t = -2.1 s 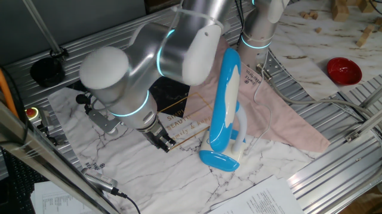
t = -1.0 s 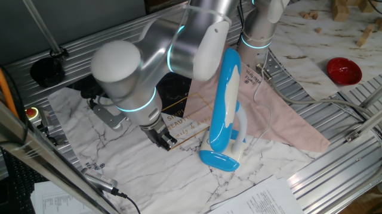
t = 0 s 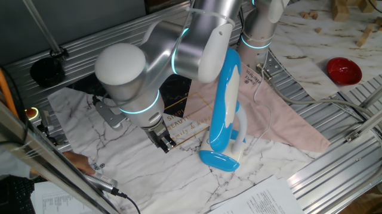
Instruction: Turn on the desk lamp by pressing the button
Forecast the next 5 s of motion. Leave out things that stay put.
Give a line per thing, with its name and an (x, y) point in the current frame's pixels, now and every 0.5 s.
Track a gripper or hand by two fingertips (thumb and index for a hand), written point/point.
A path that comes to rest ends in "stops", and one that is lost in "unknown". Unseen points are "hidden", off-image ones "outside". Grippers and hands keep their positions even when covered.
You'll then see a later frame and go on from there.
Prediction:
human hand: (94, 173)/(87, 165) (91, 171)/(90, 164) (88, 169)/(93, 162) (16, 178)/(20, 171) outside outside outside outside outside outside outside
gripper: (165, 146)/(165, 146) (165, 146)/(165, 146) (165, 146)/(165, 146) (165, 146)/(165, 146) (165, 147)/(165, 147) (163, 149)/(163, 149) (160, 149)/(160, 149) (156, 147)/(156, 147) (157, 147)/(157, 147) (161, 148)/(161, 148) (167, 153)/(167, 153)

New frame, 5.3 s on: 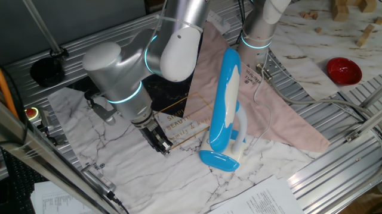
gripper: (167, 155)/(167, 155) (169, 154)/(169, 154) (172, 158)/(172, 158) (173, 158)/(173, 158) (173, 160)/(173, 160) (176, 160)/(176, 160) stops

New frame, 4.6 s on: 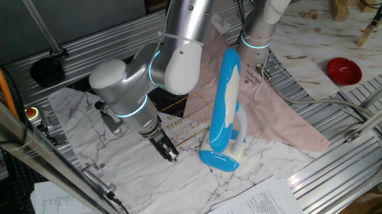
gripper: (176, 161)/(176, 161) (177, 160)/(177, 160) (178, 161)/(178, 161) (174, 161)/(174, 161) (175, 161)/(175, 161) (181, 160)/(181, 160) (185, 160)/(185, 160) (190, 161)/(190, 161) stops

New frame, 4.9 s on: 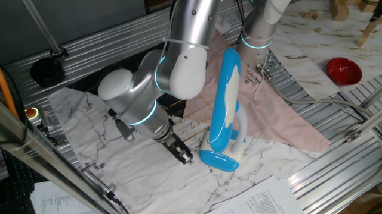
gripper: (192, 162)/(192, 162) (192, 162)/(192, 162) (191, 162)/(191, 162) (191, 161)/(191, 161) (191, 157)/(191, 157) (189, 146)/(189, 146) (192, 138)/(192, 138) (195, 137)/(195, 137) (195, 137)/(195, 137) (199, 136)/(199, 136) (200, 135)/(200, 135)

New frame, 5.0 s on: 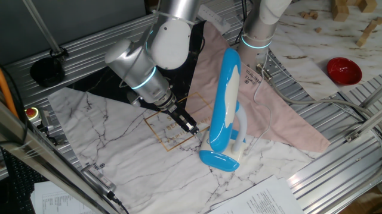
gripper: (200, 135)/(200, 135) (201, 135)/(201, 135) (203, 133)/(203, 133) (202, 136)/(202, 136) (199, 141)/(199, 141) stops

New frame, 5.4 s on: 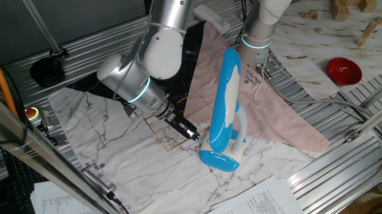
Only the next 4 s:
gripper: (201, 140)/(201, 140) (208, 137)/(208, 137) (209, 137)/(209, 137) stops

